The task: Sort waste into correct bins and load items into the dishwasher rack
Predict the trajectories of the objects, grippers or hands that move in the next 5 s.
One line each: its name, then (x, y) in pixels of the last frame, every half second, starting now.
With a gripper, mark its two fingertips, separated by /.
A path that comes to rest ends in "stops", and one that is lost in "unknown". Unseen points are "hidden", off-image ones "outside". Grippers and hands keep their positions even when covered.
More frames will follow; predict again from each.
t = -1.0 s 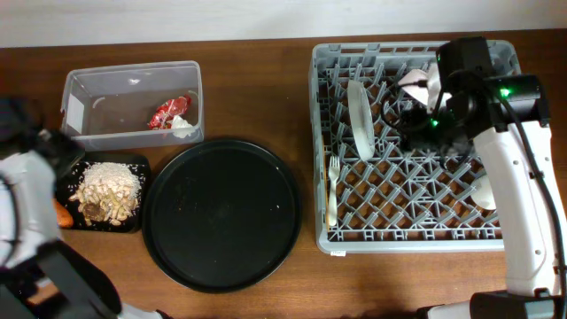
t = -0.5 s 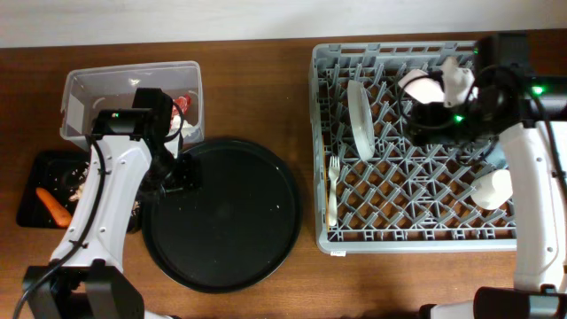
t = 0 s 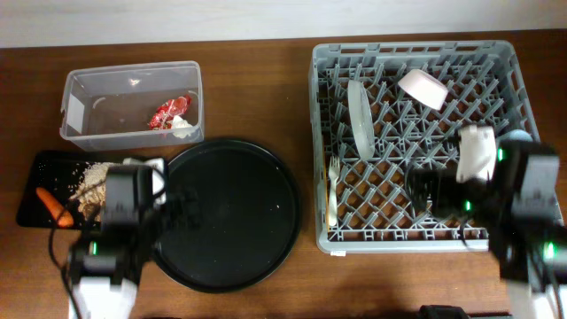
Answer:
robot's left gripper: (152, 206)/(195, 198) (147, 213)/(194, 204) (147, 213)/(194, 204) (147, 213)/(194, 204) (147, 213)/(194, 204) (147, 213)/(194, 204) (148, 213)/(196, 205) (139, 216)/(185, 207) (134, 207)/(180, 197) (134, 207)/(180, 198) (148, 202)/(197, 203)
robot's right gripper: (408, 172)/(456, 167) (413, 194)/(464, 189) (413, 190)/(466, 182) (386, 193)/(438, 174) (380, 200)/(426, 189) stops

